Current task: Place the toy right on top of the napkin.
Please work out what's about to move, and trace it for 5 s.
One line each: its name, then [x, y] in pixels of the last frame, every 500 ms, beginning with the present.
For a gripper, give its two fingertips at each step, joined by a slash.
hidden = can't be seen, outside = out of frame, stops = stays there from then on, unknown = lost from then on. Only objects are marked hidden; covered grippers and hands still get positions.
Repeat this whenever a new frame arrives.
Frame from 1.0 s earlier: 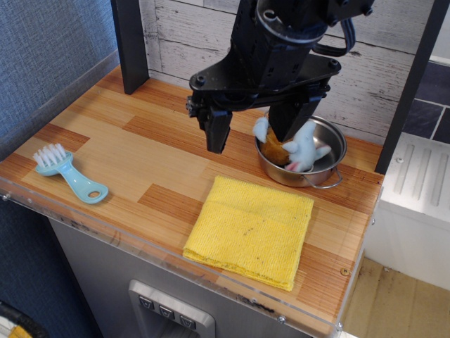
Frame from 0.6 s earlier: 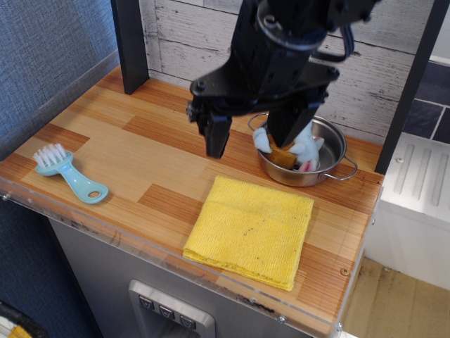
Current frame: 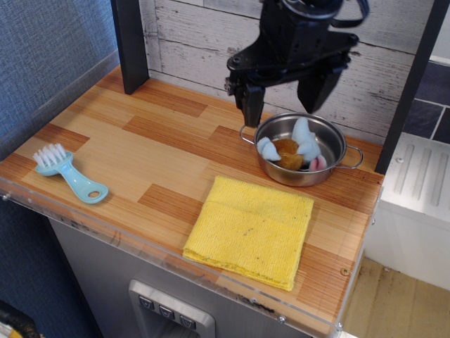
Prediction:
blue and brown plush toy: [293, 149] [296, 149] [299, 149] [300, 150] [300, 152] [300, 153] [300, 143] [298, 118] [291, 127] [259, 177] [258, 214]
black robot gripper: [252, 126]/[310, 112] [260, 128]/[314, 117] [276, 136]/[328, 127] [281, 146]/[326, 138] [283, 154]/[320, 149] [289, 152]/[313, 148] [293, 134]/[314, 131] [292, 109]/[314, 106] [284, 115]/[310, 114] [252, 164]/[279, 165] [250, 203]/[278, 204]

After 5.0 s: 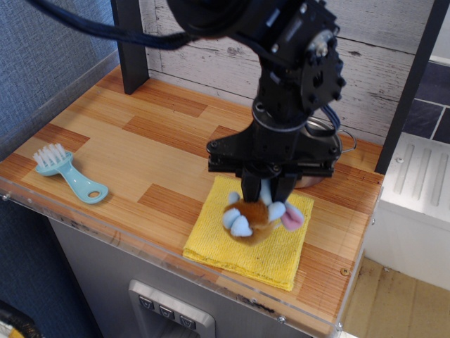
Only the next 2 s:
blue and brown plush toy: [258, 214] [251, 221] [247, 225] stops
black robot gripper: [250, 203]/[278, 204] [235, 212]/[283, 214] [227, 215]/[290, 219] [239, 175]/[307, 181] [226, 111]/[299, 119]

